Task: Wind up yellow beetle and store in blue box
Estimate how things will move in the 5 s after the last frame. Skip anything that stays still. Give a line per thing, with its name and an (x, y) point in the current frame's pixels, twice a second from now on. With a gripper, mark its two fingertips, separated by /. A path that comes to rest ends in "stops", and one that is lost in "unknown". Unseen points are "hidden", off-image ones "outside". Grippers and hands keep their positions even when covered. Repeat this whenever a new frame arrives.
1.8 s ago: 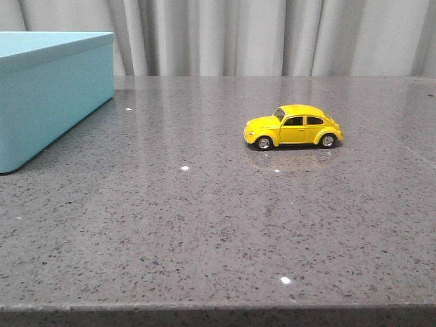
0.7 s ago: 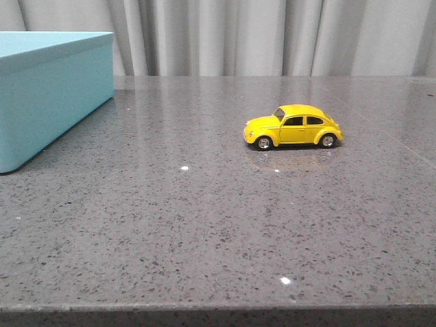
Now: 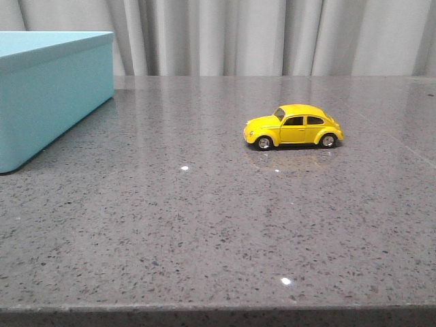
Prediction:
yellow toy beetle car: (294, 127) (294, 127) (294, 127) (294, 127) (294, 127) (294, 127) (287, 128) (307, 127) (323, 126) (322, 125) (119, 134)
robot's right gripper: outside outside outside outside (327, 12)/(370, 18) (261, 73)/(307, 77) (253, 106)/(298, 111) (266, 110)/(311, 114) (338, 107)/(384, 103) outside outside

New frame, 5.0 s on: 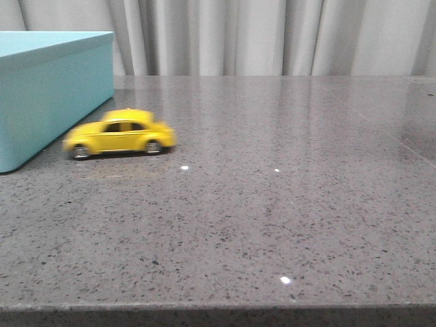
yellow toy beetle car: (119, 134) (95, 136) (95, 136) (95, 136) (96, 136) (90, 128) (57, 89) (25, 50) (2, 22) hidden hidden
robot's left gripper: outside outside outside/(85, 0) (112, 77)/(118, 100) (115, 115)/(119, 140) (116, 117)/(119, 133) outside/(154, 10) outside outside outside/(6, 91) outside/(11, 92)

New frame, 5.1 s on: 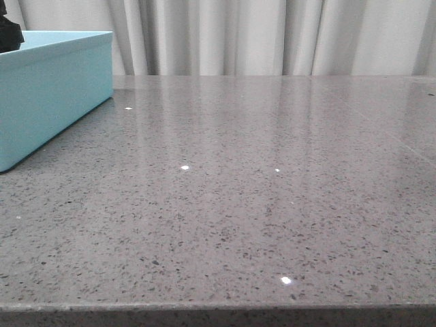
robot's left gripper: outside/(11, 92) outside outside outside outside outside outside outside outside stops

